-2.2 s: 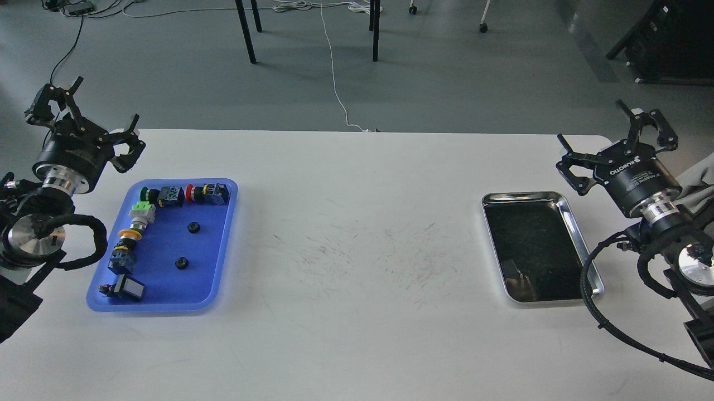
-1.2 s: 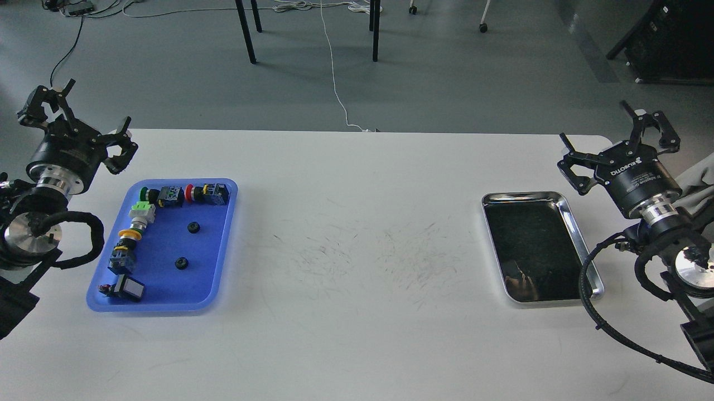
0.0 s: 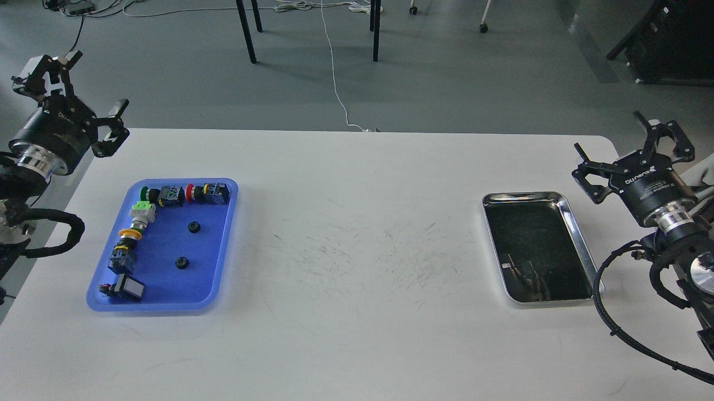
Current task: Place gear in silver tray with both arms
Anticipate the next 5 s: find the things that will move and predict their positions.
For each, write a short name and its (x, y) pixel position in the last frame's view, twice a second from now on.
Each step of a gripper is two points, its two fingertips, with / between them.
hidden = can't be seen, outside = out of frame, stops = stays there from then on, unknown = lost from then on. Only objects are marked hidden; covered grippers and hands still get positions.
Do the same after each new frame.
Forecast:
small black gear: (194, 227) (194, 227) (194, 227) (194, 227) (194, 227) (194, 227) (194, 227) (195, 227) (195, 227) (217, 193) (294, 181)
robot's left gripper: (76, 55)/(121, 99) (156, 89)/(159, 129) (202, 205)/(166, 197) (199, 227)/(165, 216) (212, 232)/(182, 218) (206, 234)/(180, 221) (202, 232)/(185, 224) (194, 237)/(188, 234) (194, 236)/(192, 235) (209, 193)/(207, 192) (281, 154)/(279, 152)
robot's right gripper: (638, 113)/(582, 142) (680, 100)/(618, 129) (687, 100)/(625, 130) (698, 94)/(634, 124) (709, 89)/(643, 118) (708, 88)/(642, 118) (709, 89)/(643, 118) (709, 89)/(643, 119) (703, 94)/(639, 124) stops

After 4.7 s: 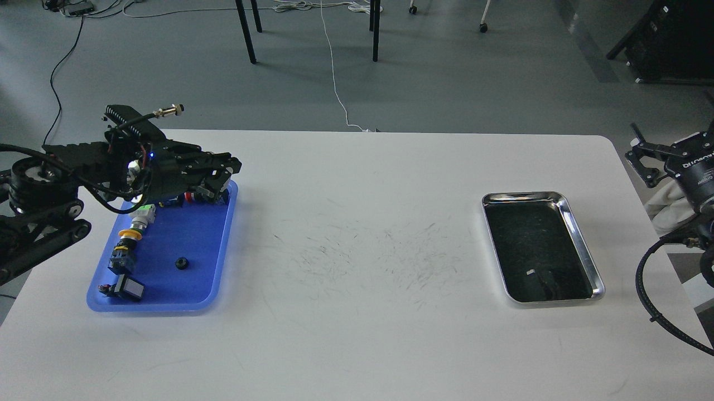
small black gear: (234, 164) (350, 196) (442, 215) (412, 211) (423, 265) (426, 279) stops
robot's left gripper: (234, 165)/(232, 163) (352, 173)/(350, 171) (447, 220)/(445, 218) (413, 213)/(411, 212) (423, 263)/(420, 261) (431, 281)/(423, 274) (443, 294)/(410, 266) (448, 146)/(413, 159) (267, 10)/(281, 60) (182, 55)/(212, 99) (170, 63)/(202, 106)
robot's right gripper: (703, 92)/(638, 122) (706, 92)/(641, 122) (706, 95)/(641, 125) (707, 96)/(641, 126) (706, 97)/(641, 127) (706, 102)/(641, 131) (706, 101)/(641, 130) (704, 99)/(639, 128) (659, 62)/(604, 108) (514, 98)/(522, 144) (433, 209)/(474, 223)

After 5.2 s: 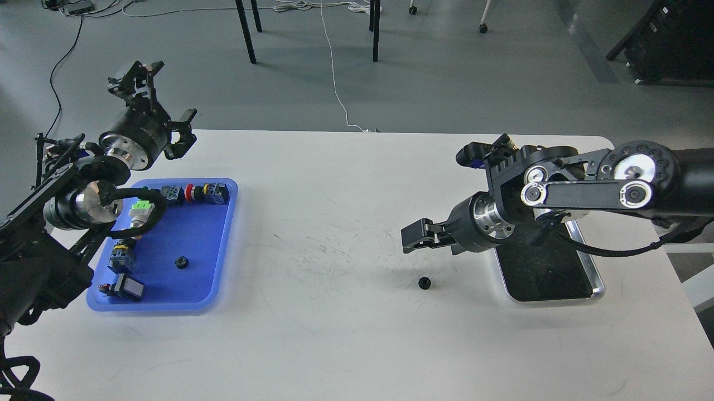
small black gear: (424, 283) (424, 283) (424, 283) (424, 283) (424, 283) hidden hidden hidden hidden hidden (529, 228)
robot's left gripper: (159, 66)/(191, 108) (145, 72)/(179, 114) (147, 74)/(180, 115) (149, 74)/(181, 115) (149, 74)/(182, 115) (149, 73)/(182, 114) (152, 72)/(184, 114) (152, 72)/(185, 114) (153, 72)/(185, 113) (150, 74)/(182, 116) (151, 69)/(175, 112)
robot's right gripper: (408, 241)/(452, 245) (386, 277)/(430, 270) (402, 288)/(443, 280) (404, 289)/(437, 283) (417, 288)/(428, 285) (430, 265)/(430, 265) (530, 148)/(530, 148) (546, 202)/(546, 202) (526, 222)/(532, 224) (509, 214)/(546, 224) (524, 77)/(541, 114)

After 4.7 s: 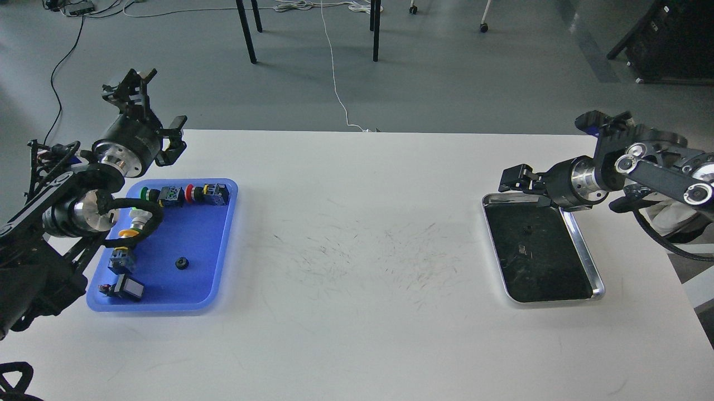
small black gear: (182, 263) (182, 263) (182, 263) (182, 263) (182, 263) (182, 263) (182, 263) (182, 263) (183, 263) (193, 211) (289, 179)
robot's left gripper: (150, 74)/(180, 116) (146, 47)/(170, 94) (166, 29)/(179, 82) (211, 175)/(176, 179) (209, 250)/(177, 224) (204, 265)/(175, 240) (193, 267)/(166, 245) (192, 273)/(173, 256) (186, 271)/(180, 266) (177, 236)/(173, 233) (277, 159)/(274, 156)
robot's right gripper: (503, 183)/(538, 199) (582, 11)/(569, 66) (700, 93)/(647, 121) (655, 109)/(606, 137) (646, 111)/(598, 140) (642, 114)/(596, 145) (643, 114)/(597, 145) (644, 117)/(598, 147) (642, 119)/(596, 150) (642, 116)/(596, 147) (651, 111)/(604, 143)

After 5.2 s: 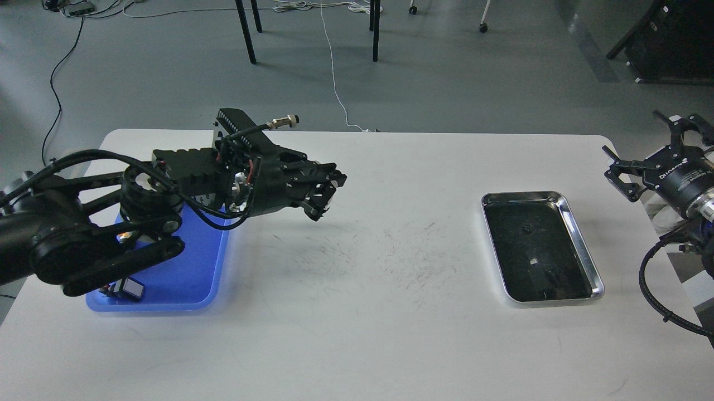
small black gear: (338, 177) (452, 246) (439, 253) (438, 278) (435, 288) stops
robot's left gripper: (344, 178)/(340, 174) (458, 247)/(454, 243) (445, 252)/(441, 249) (443, 281)/(436, 276) (448, 292)/(429, 277) (464, 246)/(427, 231) (345, 52)/(327, 83) (127, 71)/(155, 117) (67, 118)/(107, 159) (47, 120)/(92, 158) (46, 123)/(91, 161)
robot's right gripper: (655, 114)/(608, 146) (658, 115)/(610, 147) (655, 117)/(608, 149) (650, 119)/(604, 151) (647, 120)/(601, 151) (653, 117)/(606, 149) (642, 89)/(593, 125) (564, 5)/(530, 71) (389, 160)/(421, 195) (377, 284)/(424, 277) (392, 295)/(434, 280)

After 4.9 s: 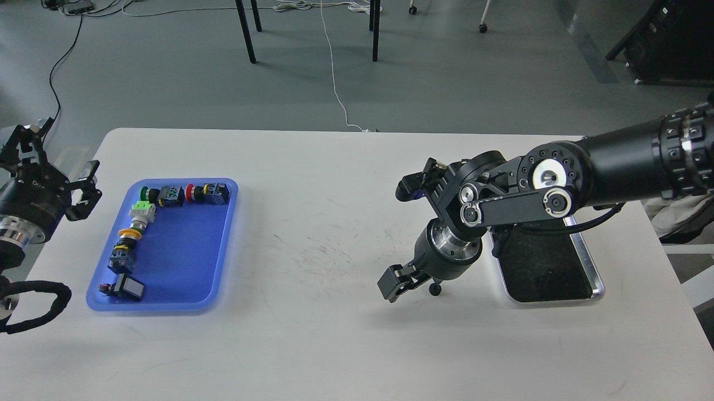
small black gear: (435, 288) (435, 288) (435, 288) (435, 288) hidden hidden hidden hidden hidden (544, 265) (544, 265)
robot's left gripper: (47, 122)/(91, 160) (46, 125)/(91, 162) (44, 123)/(90, 161) (40, 121)/(87, 158) (38, 119)/(85, 157) (37, 116)/(84, 154) (38, 115)/(85, 153) (38, 115)/(86, 153) (38, 114)/(85, 152) (34, 113)/(82, 151) (32, 98)/(81, 138)
robot's right gripper: (390, 294)/(433, 279) (409, 297)/(446, 282) (421, 300)/(450, 287) (430, 294)/(449, 285) (436, 287)/(437, 287) (469, 203)/(470, 203) (545, 219)/(547, 219) (537, 248)/(542, 248) (529, 261)/(538, 262) (528, 254)/(570, 257) (546, 56)/(559, 100)

